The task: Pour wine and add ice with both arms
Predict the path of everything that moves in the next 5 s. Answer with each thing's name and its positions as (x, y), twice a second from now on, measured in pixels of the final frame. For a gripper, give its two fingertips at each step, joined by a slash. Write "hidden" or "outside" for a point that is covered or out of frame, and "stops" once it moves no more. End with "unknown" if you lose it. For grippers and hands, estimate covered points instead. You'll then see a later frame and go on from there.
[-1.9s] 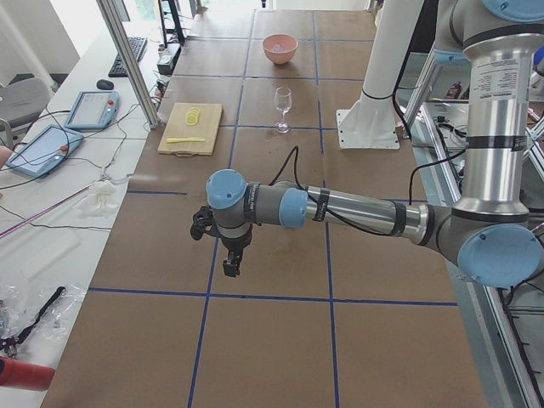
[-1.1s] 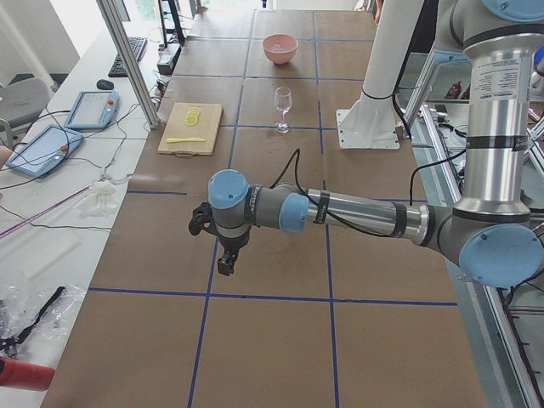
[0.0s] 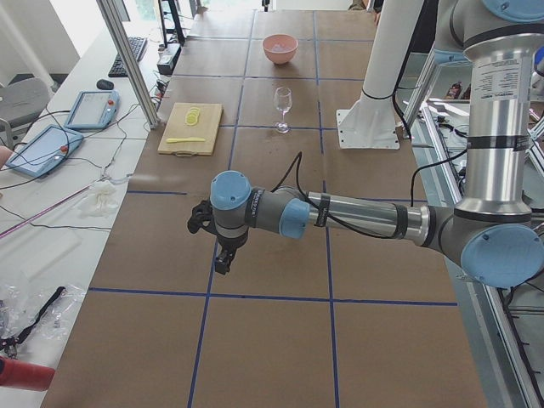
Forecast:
robot's left gripper: (226, 269)/(240, 243) (214, 249)/(233, 228) (234, 250)/(251, 230) (257, 259)/(270, 239) (273, 259)/(282, 239) (287, 252)/(295, 232) (297, 242)/(305, 223) (296, 229)/(304, 211) (290, 223)/(296, 205) (285, 220)/(290, 202) (283, 222)/(287, 204)

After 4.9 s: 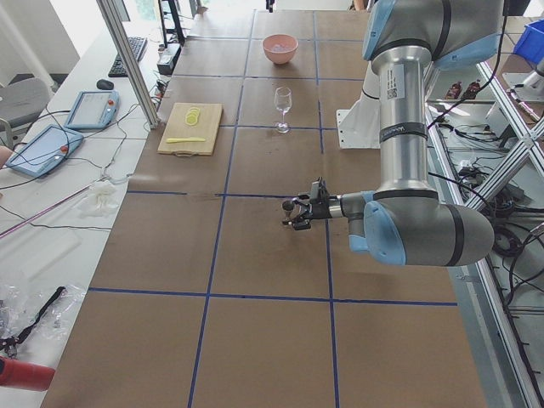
steel jigger: (288, 213) (288, 213) (288, 213) (288, 213) (288, 209) (289, 198) (289, 187) (289, 171) (290, 147) (290, 123) (288, 110)
robot's left gripper: (283, 222)/(287, 204) (281, 221)/(284, 206) (280, 219)/(282, 211) (281, 220)/(282, 212) (281, 219)/(282, 214) (280, 217)/(281, 212) (281, 200)/(283, 196) (283, 170)/(285, 166) (285, 141)/(288, 139) (286, 120)/(288, 118) (279, 111)/(282, 110)

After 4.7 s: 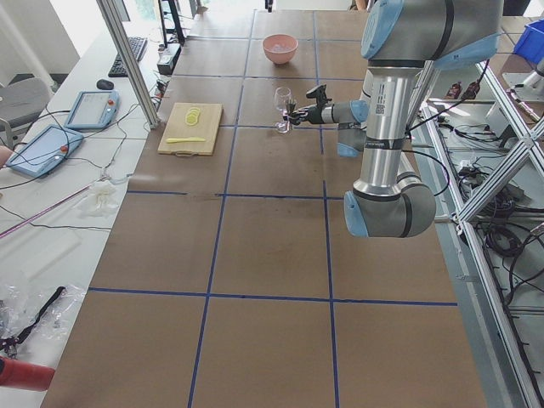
steel jigger: (291, 115) (286, 108) (281, 102) (280, 100) (278, 98) (277, 97) (276, 96) (275, 94) (274, 92) stops
robot's left gripper: (284, 118)/(286, 116) (278, 109)/(280, 108) (276, 104)/(279, 104) (274, 102)/(277, 103) (273, 100)/(276, 102) (271, 98)/(274, 101) (270, 99)/(273, 102) (270, 96)/(272, 100) (268, 94)/(271, 98) (269, 93)/(271, 98) (267, 90)/(269, 94)

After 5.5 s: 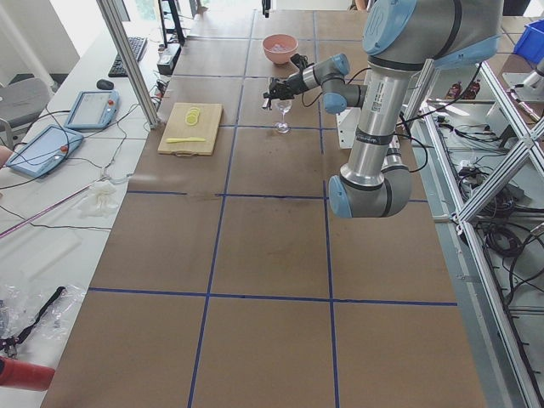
steel jigger: (269, 95) (270, 127) (271, 157) (273, 170) (274, 184) (275, 196) (277, 197) (278, 197) stops
robot's left gripper: (264, 98)/(267, 100) (264, 122)/(267, 122) (265, 163)/(268, 160) (266, 193)/(268, 189) (269, 201)/(270, 197) (272, 200)/(273, 196) (274, 200)/(275, 196) stops

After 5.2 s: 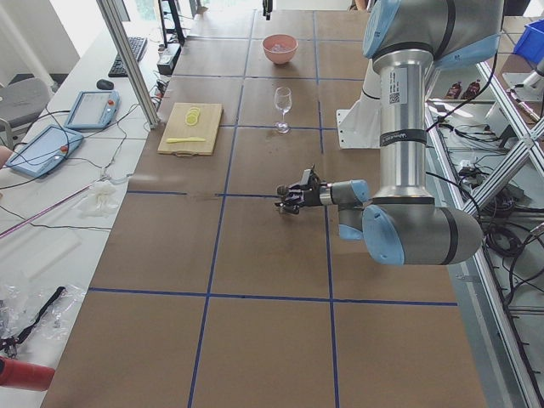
robot's left gripper: (275, 204)/(278, 196) (279, 208)/(286, 192) (287, 216)/(297, 200) (279, 231)/(291, 216) (260, 240)/(275, 227) (233, 237)/(249, 222) (237, 230)/(253, 211) (246, 224)/(258, 203) (246, 221)/(258, 199) stops
robot's right gripper: (267, 22)/(264, 19) (267, 22)/(264, 18) (267, 22)/(264, 18) (267, 22)/(264, 18) (267, 22)/(264, 18) (266, 25)/(263, 20) (269, 34)/(267, 28) (274, 44)/(273, 38) (277, 49)/(277, 43) (276, 51)/(278, 45) (277, 50)/(277, 48)

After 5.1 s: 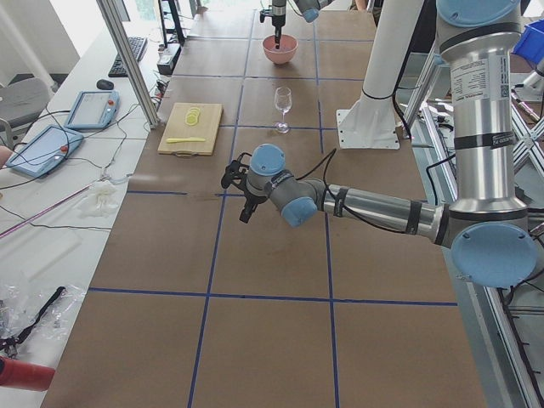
clear ice cube: (278, 48) (275, 45) (272, 42) (277, 58) (284, 77) (284, 87) (284, 95) (283, 103) stops
robot's left gripper: (246, 218)/(258, 196) (246, 217)/(258, 195) (246, 217)/(258, 195) (249, 222)/(260, 200) (249, 222)/(260, 200) (249, 222)/(260, 200) (249, 222)/(260, 199) (249, 222)/(260, 200) (247, 225)/(258, 203) (239, 241)/(254, 220) (230, 263)/(246, 241)
robot's right gripper: (277, 50)/(277, 48) (276, 45)/(276, 43) (270, 44)/(271, 43) (276, 60)/(277, 60) (284, 80)/(286, 79) (286, 84)/(288, 84) (284, 87)/(286, 86) (278, 82)/(284, 80) (264, 59)/(272, 56) (263, 33)/(266, 28) (266, 18)/(265, 11)

